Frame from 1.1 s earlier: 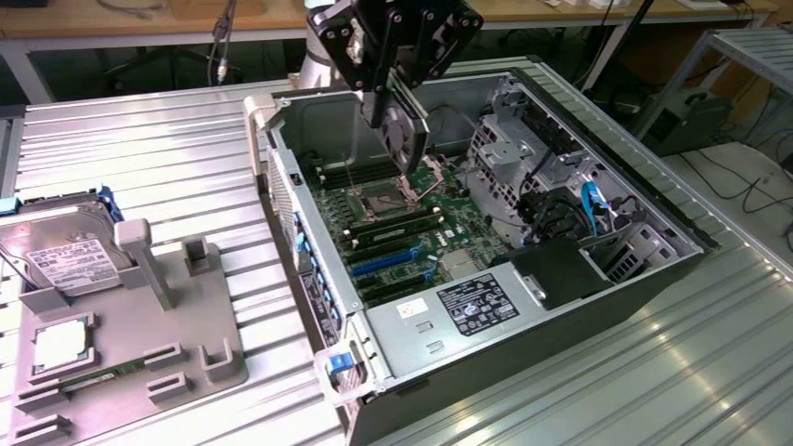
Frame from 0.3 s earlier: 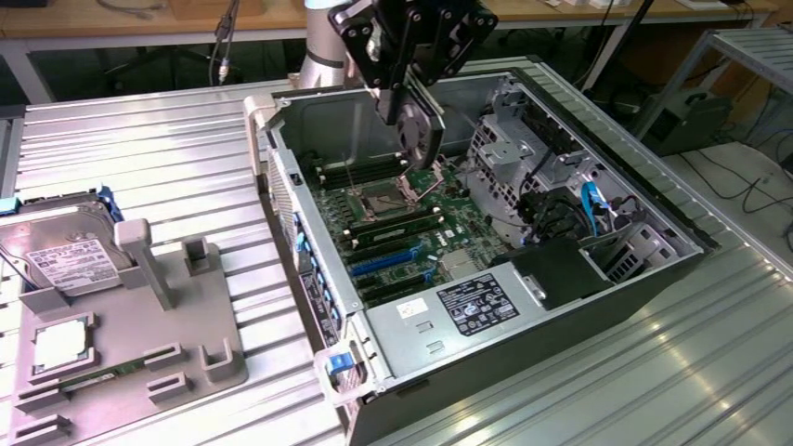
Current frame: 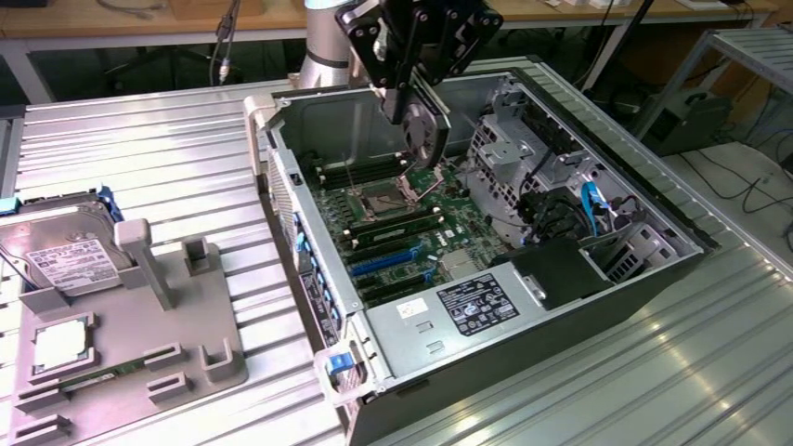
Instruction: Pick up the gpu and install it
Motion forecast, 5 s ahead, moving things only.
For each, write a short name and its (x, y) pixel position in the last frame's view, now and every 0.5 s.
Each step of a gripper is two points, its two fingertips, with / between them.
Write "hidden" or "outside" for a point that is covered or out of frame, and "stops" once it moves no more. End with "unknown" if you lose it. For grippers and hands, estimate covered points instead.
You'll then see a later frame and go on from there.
graphics card with fan: (415, 114) (420, 113) (427, 112) (435, 110) (442, 109) (450, 108) (457, 106) (464, 105) stops
gripper: (412, 113)/(394, 117) (417, 113)/(400, 116) (423, 112)/(406, 115) (430, 111)/(413, 114) (436, 110)/(419, 114) (442, 109)/(426, 112) (450, 108)/(434, 111) (461, 106)/(445, 109) stops

